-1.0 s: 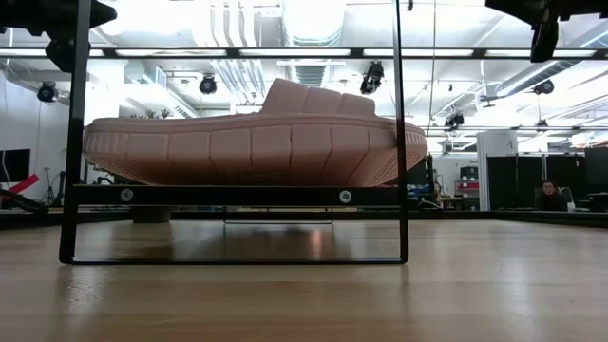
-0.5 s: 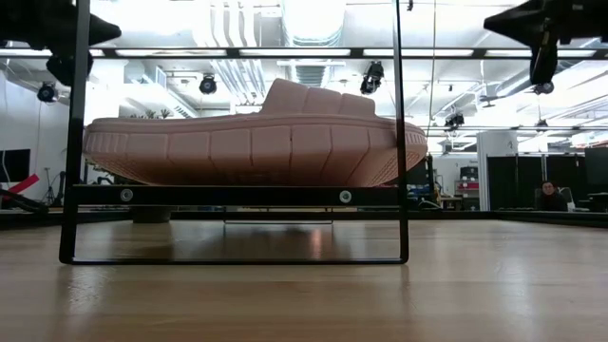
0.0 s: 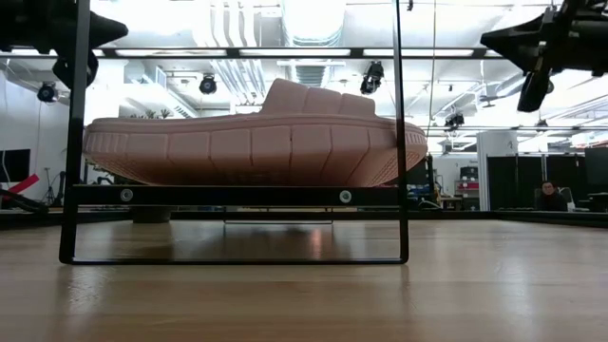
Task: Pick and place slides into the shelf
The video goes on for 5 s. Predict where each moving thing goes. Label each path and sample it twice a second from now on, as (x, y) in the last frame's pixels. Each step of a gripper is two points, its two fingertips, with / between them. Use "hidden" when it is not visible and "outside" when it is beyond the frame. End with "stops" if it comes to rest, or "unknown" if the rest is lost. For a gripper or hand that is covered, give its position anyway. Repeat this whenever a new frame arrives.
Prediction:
robot's left gripper: (119, 28)/(119, 28) (123, 28)/(123, 28) (107, 14)/(107, 14) (101, 36)/(101, 36) (100, 67)/(100, 67) (103, 87)/(103, 87) (106, 78)/(106, 78) (105, 60)/(105, 60) (105, 62)/(105, 62) stops
robot's right gripper: (480, 39)/(480, 39) (481, 35)/(481, 35) (485, 27)/(485, 27) (491, 34)/(491, 34) (498, 70)/(498, 70) (495, 72)/(495, 72) (495, 73)/(495, 73) (484, 78)/(484, 78) stops

